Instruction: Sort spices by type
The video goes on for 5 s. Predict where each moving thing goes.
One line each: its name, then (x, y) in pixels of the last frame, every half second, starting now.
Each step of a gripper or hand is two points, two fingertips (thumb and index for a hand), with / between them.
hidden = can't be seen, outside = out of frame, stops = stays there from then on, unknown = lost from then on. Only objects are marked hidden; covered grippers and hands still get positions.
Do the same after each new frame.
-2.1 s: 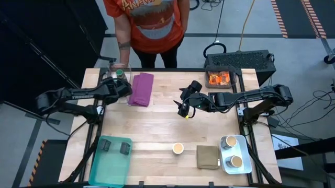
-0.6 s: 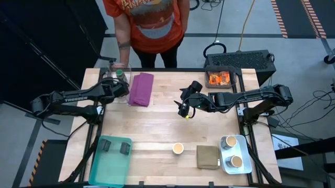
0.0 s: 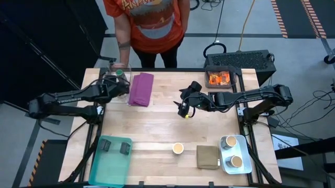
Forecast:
robot's left gripper: (114, 81)/(122, 82) (125, 88)/(131, 93) (138, 94)/(142, 103) stops
robot's right gripper: (174, 101)/(180, 91) (168, 103)/(172, 94) (180, 119)/(184, 112) (191, 136)/(197, 133) (179, 150)/(184, 147) (181, 151)/(188, 149) (177, 146)/(185, 143) (173, 148)/(184, 144) stops

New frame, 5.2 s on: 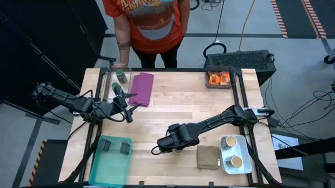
spice jar with tan lid: (178, 149) (178, 149) (178, 149) (178, 149) (178, 148) (181, 147) (193, 146) (216, 149) (240, 145) hidden hidden
hand on the left: (126, 68)/(121, 70) (126, 68)/(121, 70) (126, 68)/(121, 70) (126, 68)/(121, 70) (125, 68)/(120, 70) (125, 66)/(121, 68) (129, 63)/(127, 65) (131, 64)/(129, 67) (134, 66)/(131, 69) stops
robot's right gripper: (172, 147)/(183, 144) (172, 149)/(183, 146) (170, 150)/(181, 147) (171, 150)/(181, 147) (173, 151)/(181, 148) (173, 148)/(182, 144) (189, 145)/(198, 142) (213, 149)/(222, 145) (243, 145)/(252, 142) (246, 144)/(254, 140) (242, 144)/(250, 140)

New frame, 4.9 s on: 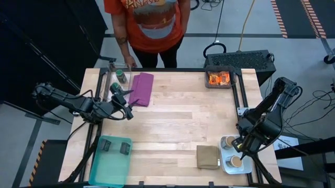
robot's right gripper: (243, 144)/(251, 140) (240, 147)/(249, 142) (238, 150)/(246, 145) (236, 152)/(243, 146) (235, 152)/(243, 146) (233, 153)/(240, 147) (232, 153)/(241, 146) (235, 152)/(245, 145) (223, 136)/(234, 131) (190, 125)/(197, 114) (176, 121)/(180, 107)

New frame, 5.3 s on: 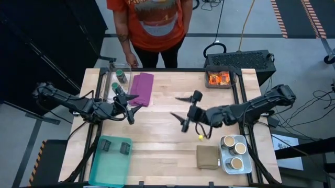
robot's left gripper: (140, 96)/(144, 104) (140, 94)/(144, 103) (141, 93)/(146, 102) (136, 94)/(141, 104) (143, 89)/(146, 99) (123, 78)/(127, 87) (114, 82)/(117, 91) (117, 86)/(120, 95) (120, 88)/(123, 97) (124, 92)/(126, 101) (127, 95)/(130, 104)
robot's right gripper: (171, 113)/(176, 100) (184, 94)/(184, 92) (190, 93)/(190, 92) (202, 93)/(202, 93) (209, 95)/(209, 95) (221, 94)/(221, 94) (226, 94)/(226, 94) (225, 94)/(225, 94) (226, 97)/(226, 97) (223, 102)/(223, 102) (216, 101)/(216, 101)

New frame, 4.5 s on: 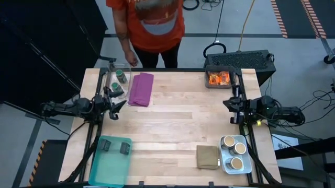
hand on the left: (138, 63)/(136, 66) (140, 62)/(138, 66) (140, 62)/(138, 65) (142, 61)/(140, 64) (145, 56)/(142, 59) (144, 50)/(142, 53) (140, 50)/(138, 54) (140, 57)/(138, 60) (144, 64)/(141, 66) (148, 69)/(145, 71) (150, 71)/(147, 73)
robot's left gripper: (124, 92)/(126, 101) (127, 95)/(130, 104) (128, 97)/(129, 99) stops
robot's right gripper: (223, 102)/(223, 102) (216, 101)/(216, 101) (215, 102)/(215, 102) (212, 107)/(212, 107) stops

